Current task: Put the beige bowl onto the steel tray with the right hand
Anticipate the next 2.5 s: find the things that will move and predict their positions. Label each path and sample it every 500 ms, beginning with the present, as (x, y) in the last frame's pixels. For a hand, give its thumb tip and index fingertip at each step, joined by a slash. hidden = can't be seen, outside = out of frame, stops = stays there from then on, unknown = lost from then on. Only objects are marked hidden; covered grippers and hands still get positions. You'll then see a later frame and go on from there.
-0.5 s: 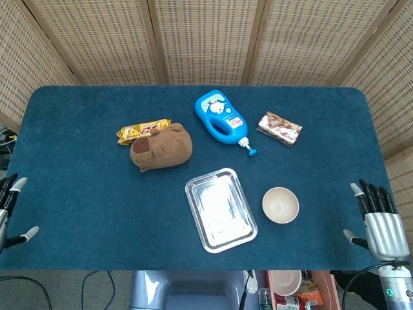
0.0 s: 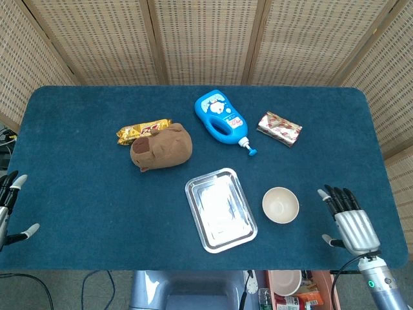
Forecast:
beige bowl: (281, 205) (281, 205) (278, 204) (254, 197) (222, 205) (223, 211)
right robot hand: (323, 236)/(319, 191) (294, 233)/(288, 207) (281, 223)/(278, 211) (261, 216)/(257, 205) (232, 221)/(225, 209) (234, 226)/(221, 209)

